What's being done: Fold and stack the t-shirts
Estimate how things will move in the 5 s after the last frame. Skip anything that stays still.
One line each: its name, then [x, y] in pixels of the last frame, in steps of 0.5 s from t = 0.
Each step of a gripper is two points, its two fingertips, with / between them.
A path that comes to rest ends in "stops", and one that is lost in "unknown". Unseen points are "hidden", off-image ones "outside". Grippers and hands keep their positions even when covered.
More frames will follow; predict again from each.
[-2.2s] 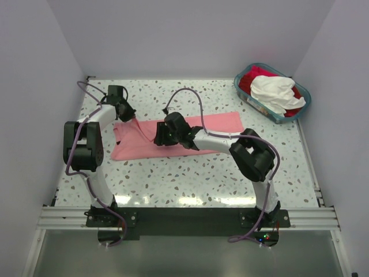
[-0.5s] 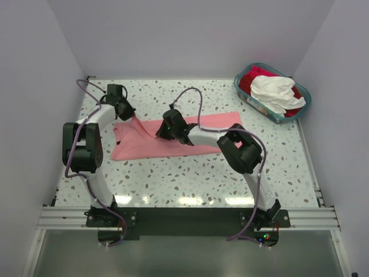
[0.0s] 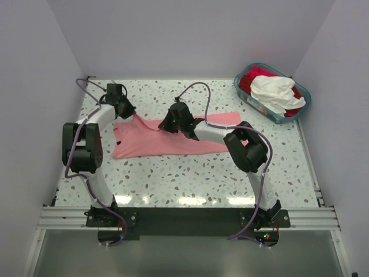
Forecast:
robot's left gripper: [135, 112]/[135, 112] [133, 111]/[133, 111] [131, 117]/[131, 117] [131, 120]/[131, 120] [130, 130]/[130, 130] [121, 131]/[128, 125] [116, 149]/[122, 144] [113, 153]/[116, 151] [112, 152]/[114, 150] [117, 133]/[126, 127] [132, 143]/[139, 140]
robot's right gripper: [160, 126]/[160, 126] [158, 128]/[158, 128] [157, 130]/[157, 130] [159, 134]/[159, 134] [159, 137]/[159, 137] [160, 139]/[168, 139] [206, 133]/[214, 135] [229, 141]/[237, 145] [236, 145]/[245, 150] [210, 135]/[219, 134] [208, 149]/[218, 147]

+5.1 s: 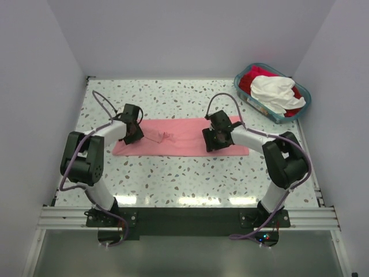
pink t-shirt: [180, 137] [180, 150] [180, 150] [180, 150] [192, 139] [199, 133] stops
robot's left gripper: [132, 141]/[139, 138] [140, 113]/[155, 111] [125, 95]/[142, 90] [126, 133]/[143, 129] [129, 140]/[146, 136] [133, 145]/[149, 142] [153, 159]/[168, 159] [168, 172]/[185, 173] [172, 178]/[187, 179] [176, 182]/[185, 183] [175, 181]/[184, 181]
robot's right gripper: [207, 151]/[216, 149] [186, 188]/[193, 183] [171, 142]/[178, 138] [152, 121]/[157, 121] [177, 102]/[182, 105] [190, 98]/[198, 99] [220, 146]/[230, 146] [224, 177]/[233, 177] [226, 178]/[227, 178] [224, 179]/[224, 179] [224, 179]/[224, 179]

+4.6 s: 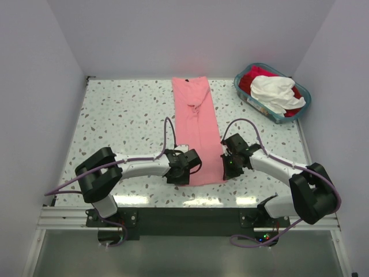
pink t-shirt: [198, 133] [197, 133] [196, 135] [195, 141] [195, 142] [194, 130] [194, 128] [194, 128] [194, 128] [194, 129] [191, 137]
robot's left gripper: [176, 182]/[184, 183] [175, 181]/[183, 181] [180, 183]/[180, 183] [172, 207]/[172, 207] [171, 160]/[171, 160] [171, 130]/[171, 130] [172, 126]/[172, 126] [164, 127]/[176, 128] [182, 152]/[185, 152] [183, 156]/[185, 156] [173, 161]/[180, 162]
robot's right gripper: [224, 179]/[224, 179] [223, 179]/[223, 179] [222, 181]/[222, 181] [219, 202]/[219, 202] [219, 165]/[219, 165] [217, 134]/[217, 134] [216, 130]/[216, 130] [212, 126]/[218, 126] [198, 135]/[201, 134] [199, 125]/[202, 125] [198, 125]/[203, 125]

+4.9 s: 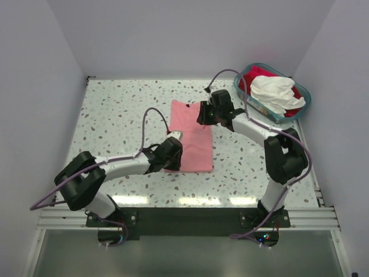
robot's left gripper: [174, 163]/[180, 164] [174, 148]/[178, 148] [169, 168]/[172, 168] [169, 171]/[171, 170] [166, 172]/[169, 172] [153, 166]/[169, 165] [151, 169]/[167, 169] [152, 170]/[167, 171] [153, 173]/[168, 174] [157, 173]/[168, 174] [160, 172]/[168, 173]
robot's right gripper: [198, 120]/[202, 120] [196, 151]/[200, 152] [200, 168]/[204, 169] [184, 171]/[187, 172] [189, 171]/[192, 172] [201, 164]/[210, 164] [202, 176]/[212, 175] [204, 177]/[210, 176] [206, 177]/[206, 177] stops

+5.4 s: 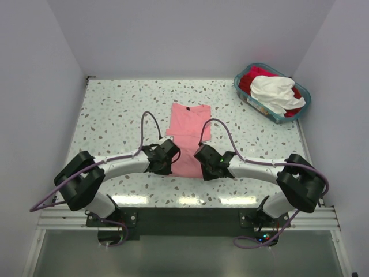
pink t-shirt: [188, 141] [188, 162] [191, 163] [190, 159] [190, 154] [190, 152] [190, 150] [190, 151] [189, 154] stops
robot's left gripper: [166, 173]/[166, 173] [161, 206]/[161, 206] [167, 168]/[167, 168] [167, 149]/[167, 149] [166, 143]/[166, 143] [161, 139]/[171, 138] [171, 135]/[173, 135] [172, 139]/[177, 139] [173, 167]/[173, 167] [164, 166]/[168, 165] [152, 168]/[160, 166]
robot's right gripper: [206, 177]/[206, 177] [211, 204]/[211, 204] [215, 166]/[215, 166] [212, 143]/[212, 143] [205, 132]/[205, 132] [206, 131]/[210, 131] [195, 131]/[200, 131] [192, 138]/[197, 140] [193, 163]/[196, 165] [181, 160]/[184, 160] [171, 170]/[176, 170]

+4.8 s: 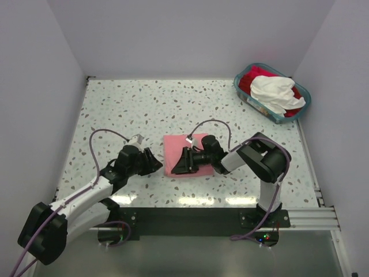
pink t-shirt: [188, 155] [189, 153] [189, 153] [188, 151] [172, 128] [136, 105] [110, 96] [101, 95] [96, 96] stops
robot's left gripper: [155, 166]/[162, 164] [154, 169]/[165, 166] [163, 170]/[174, 169] [169, 165]/[169, 165] [151, 137]/[151, 137] [115, 108]/[115, 108] [86, 98]/[86, 98] [74, 96]/[74, 96] [75, 104]/[90, 101] [92, 97]/[113, 90] [72, 133]/[94, 123]
robot's right gripper: [172, 172]/[176, 173] [176, 156]/[184, 154] [197, 159]/[207, 157] [204, 162]/[214, 158] [209, 162]/[219, 156] [203, 150]/[213, 144] [194, 141]/[204, 136] [192, 140]/[202, 135] [198, 143]/[209, 138] [224, 143]/[242, 138] [258, 145]/[283, 144]

